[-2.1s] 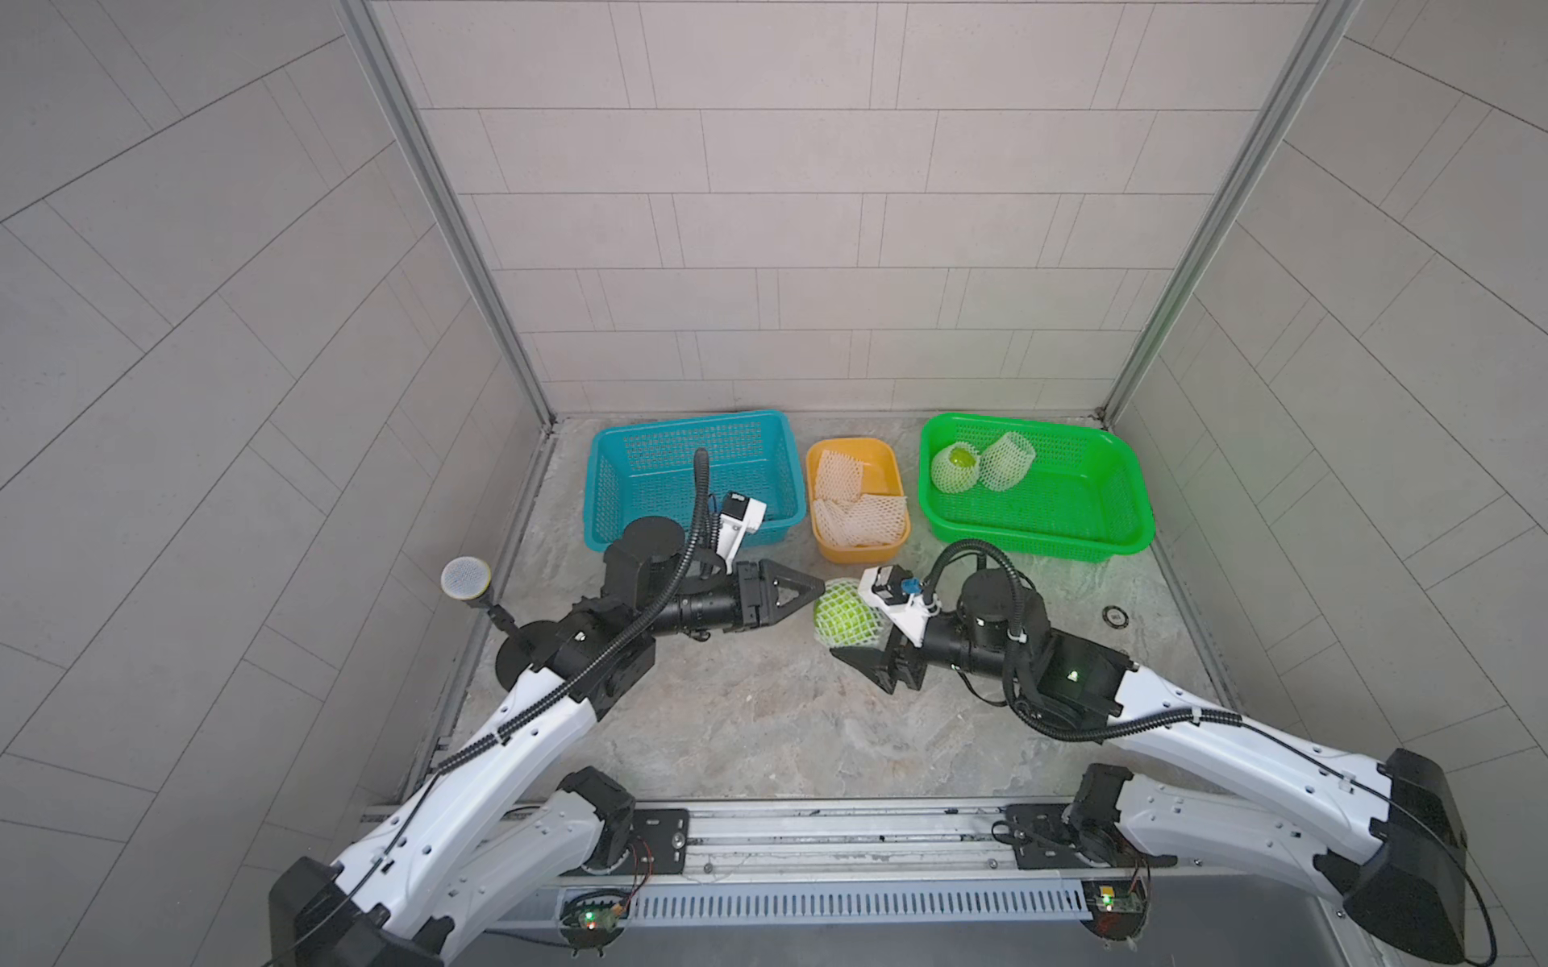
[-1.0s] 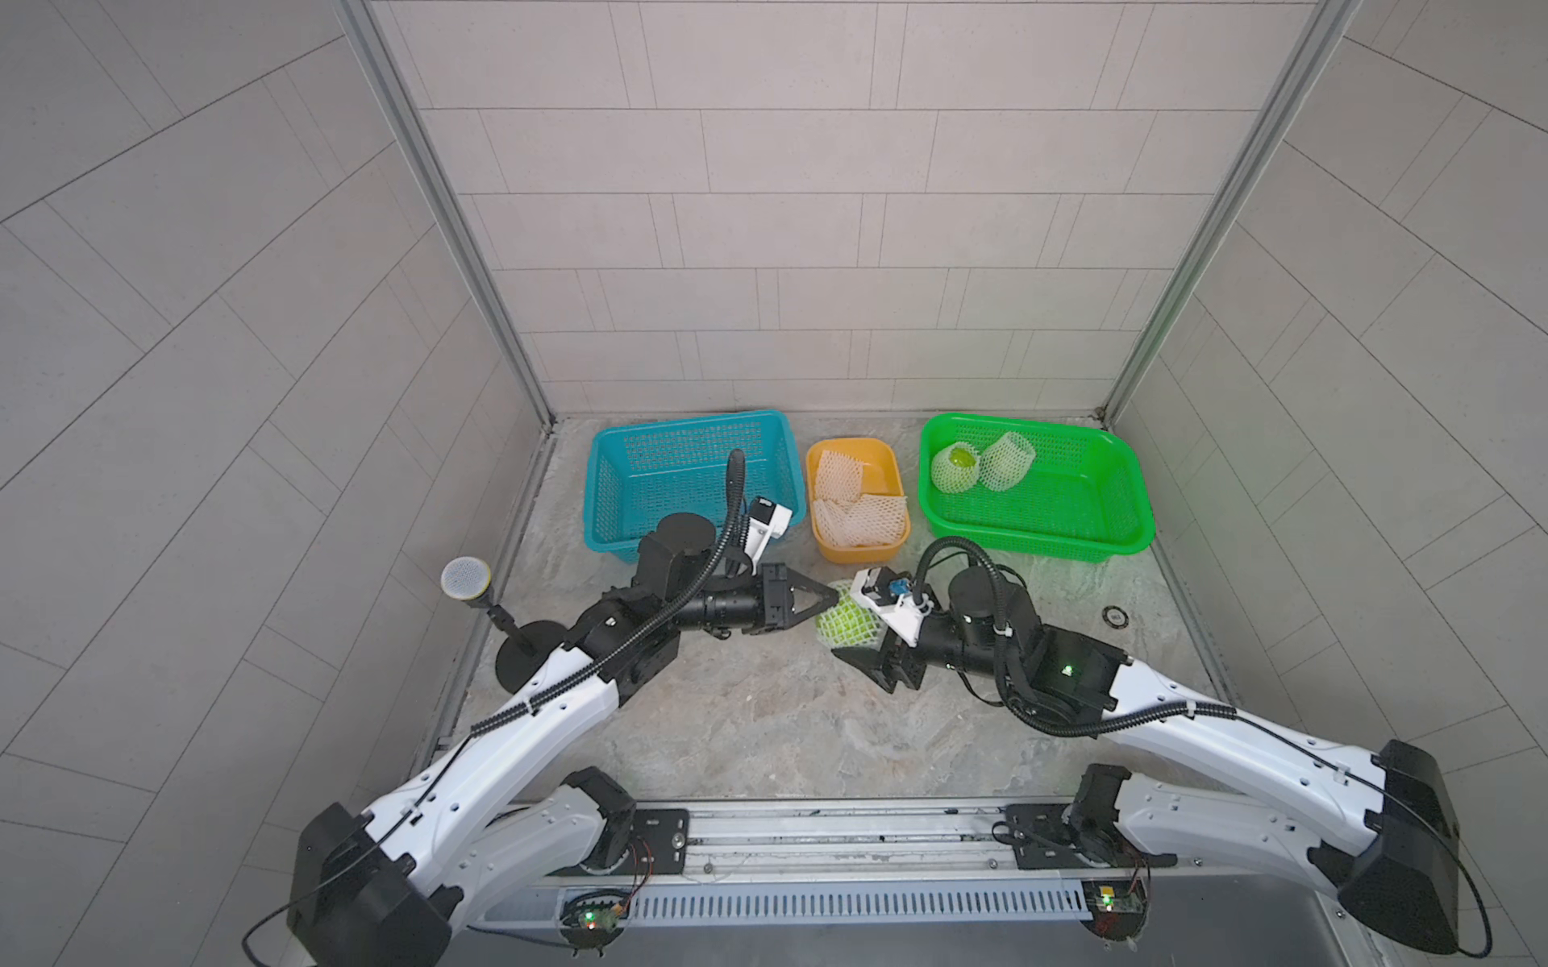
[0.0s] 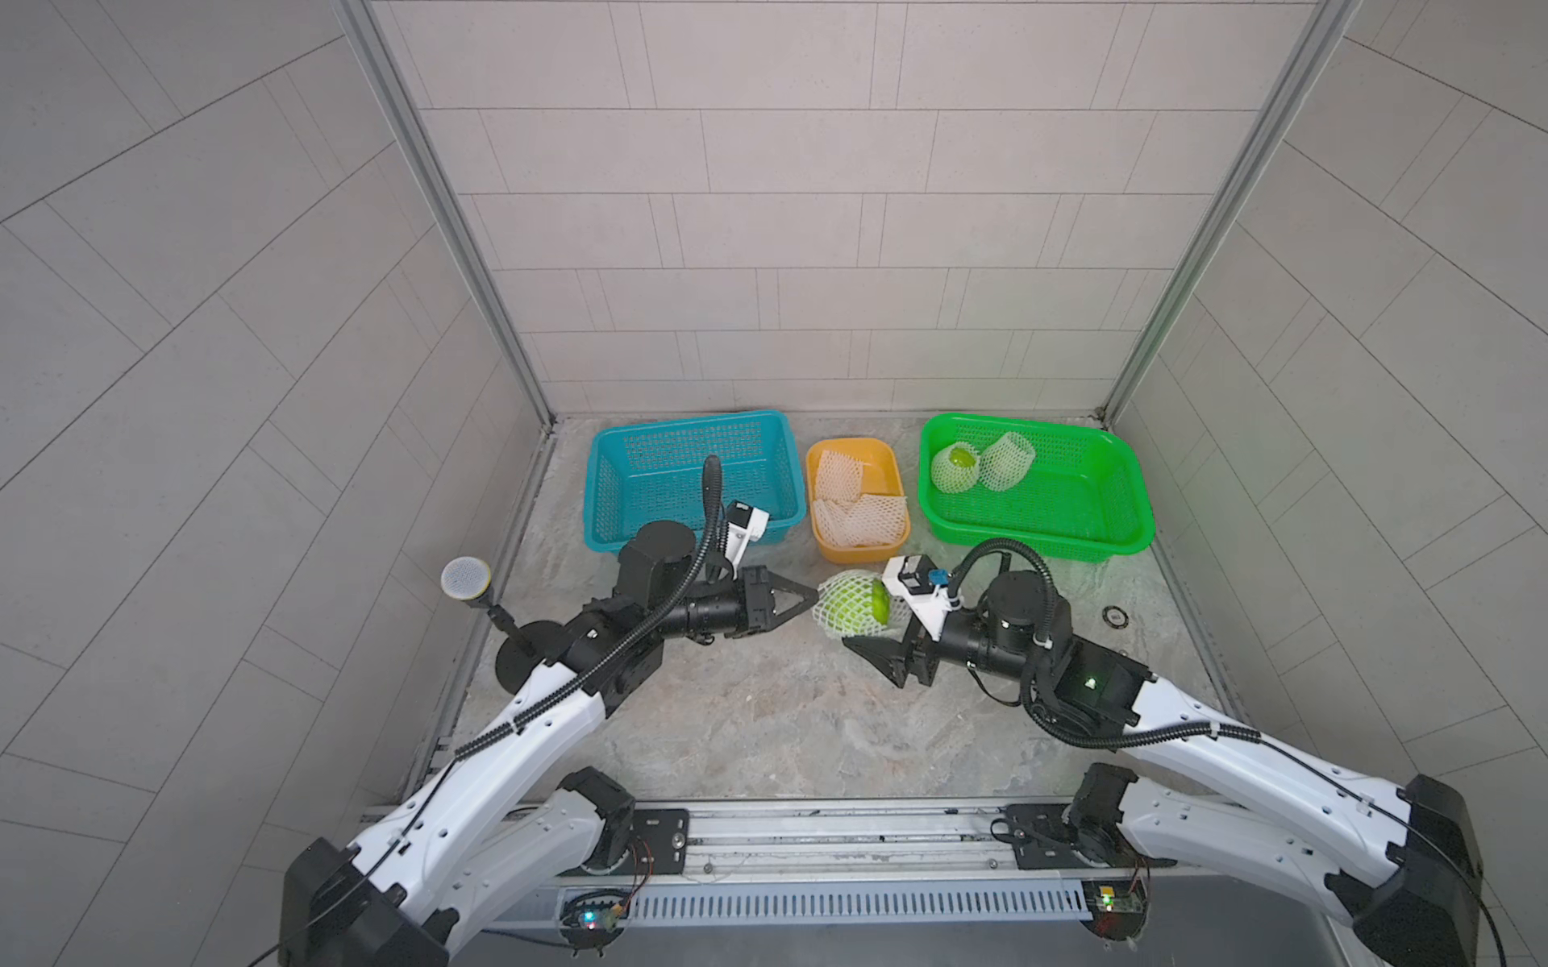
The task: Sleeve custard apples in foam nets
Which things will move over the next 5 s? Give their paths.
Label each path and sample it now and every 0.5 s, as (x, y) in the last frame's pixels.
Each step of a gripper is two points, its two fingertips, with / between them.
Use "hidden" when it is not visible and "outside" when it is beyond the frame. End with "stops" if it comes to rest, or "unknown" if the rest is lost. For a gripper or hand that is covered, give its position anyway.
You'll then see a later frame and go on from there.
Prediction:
green custard apple: (859, 602) (859, 598) (863, 588) (870, 566) (865, 578) (862, 580) (859, 585) (857, 591) (857, 592) (862, 588) (890, 558)
white foam net: (851, 604) (853, 600) (861, 588) (868, 571) (865, 585) (862, 585) (858, 589) (855, 594) (855, 595) (860, 591) (888, 562)
left gripper: (820, 597)/(817, 592) (816, 594)/(814, 588) (797, 576)/(795, 569) (788, 573)/(785, 566) (788, 573)/(785, 565) (809, 571)/(806, 564) (824, 574)/(822, 567) (839, 579)/(836, 572) (840, 579)/(838, 572) (834, 575)/(831, 568) (814, 573)/(812, 566)
right gripper: (842, 638)/(871, 587) (840, 634)/(872, 583) (846, 622)/(878, 571) (854, 600)/(890, 551) (855, 612)/(887, 559) (850, 614)/(881, 563) (843, 619)/(876, 568) (836, 625)/(869, 574) (835, 626)/(868, 575) (838, 622)/(873, 572) (867, 587)/(900, 543)

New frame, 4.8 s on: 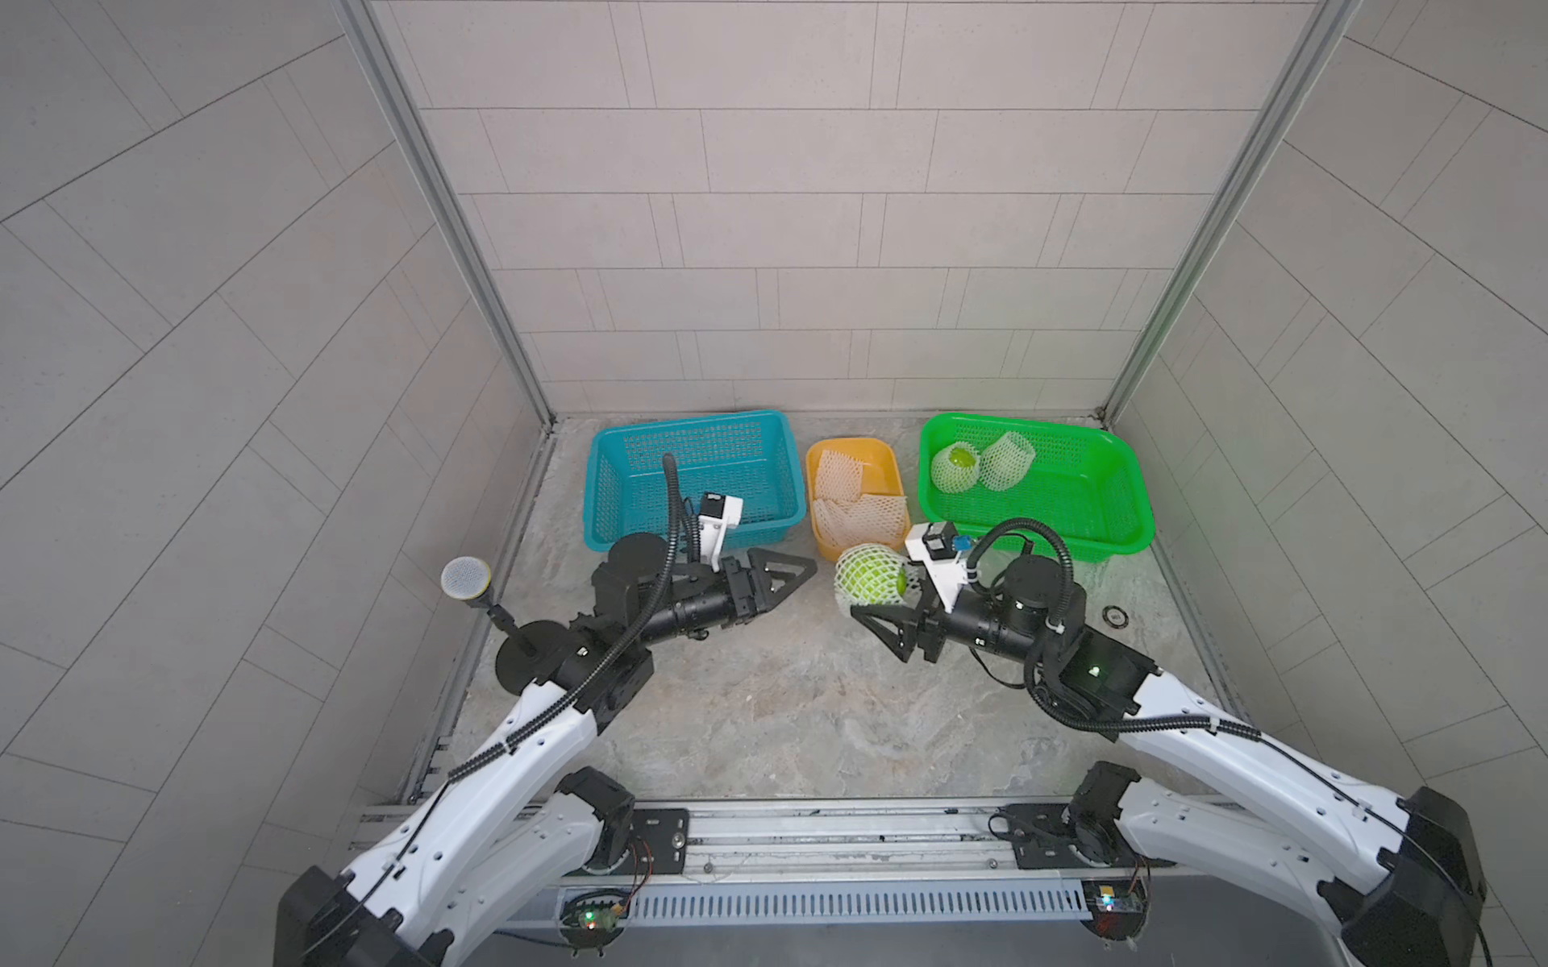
green custard apple: (873, 575) (916, 531) (959, 487) (964, 488) (960, 497) stops
white foam net: (871, 580) (915, 535) (959, 490) stops
left gripper: (817, 568)/(815, 561) (810, 579)/(806, 573) (802, 590)/(798, 585) (801, 592)/(796, 587) (801, 592)/(796, 587) (796, 587)/(791, 582) (745, 565)/(705, 565) (677, 543)/(585, 558) stops
right gripper: (849, 609)/(885, 561) (895, 554)/(923, 516) (941, 499)/(960, 471) (942, 496)/(961, 472) (934, 503)/(956, 482) (949, 500)/(968, 476) (983, 514)/(1027, 491) (1000, 543)/(1096, 541) (1001, 548)/(1102, 564) stops

